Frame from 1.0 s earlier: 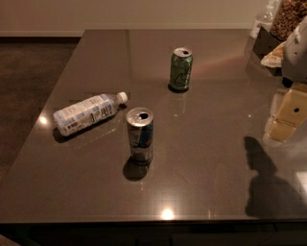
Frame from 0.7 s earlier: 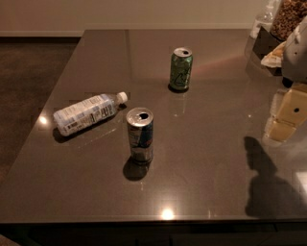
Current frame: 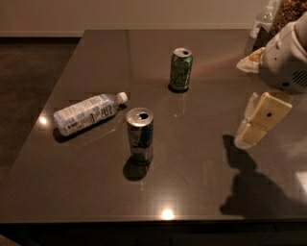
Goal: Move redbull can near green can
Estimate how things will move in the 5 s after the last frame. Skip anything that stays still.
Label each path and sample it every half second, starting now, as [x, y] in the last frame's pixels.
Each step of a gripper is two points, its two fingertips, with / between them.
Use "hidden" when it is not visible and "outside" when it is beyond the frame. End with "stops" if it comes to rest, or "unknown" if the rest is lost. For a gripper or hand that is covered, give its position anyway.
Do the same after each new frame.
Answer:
Red Bull can: [141, 136] [141, 136] [141, 136] [141, 136] [141, 136] [142, 132] [153, 113] [166, 94] [180, 81] [189, 80] [192, 79]
robot gripper: [240, 145]/[238, 66] [207, 151]/[206, 71] [176, 157]/[175, 77] [155, 154]/[155, 88] [133, 152]/[134, 99] [130, 135]/[130, 110] [141, 113]/[143, 91] [154, 91]/[159, 72] [169, 74]/[174, 59] [179, 72]/[185, 58] [183, 71]/[188, 58]

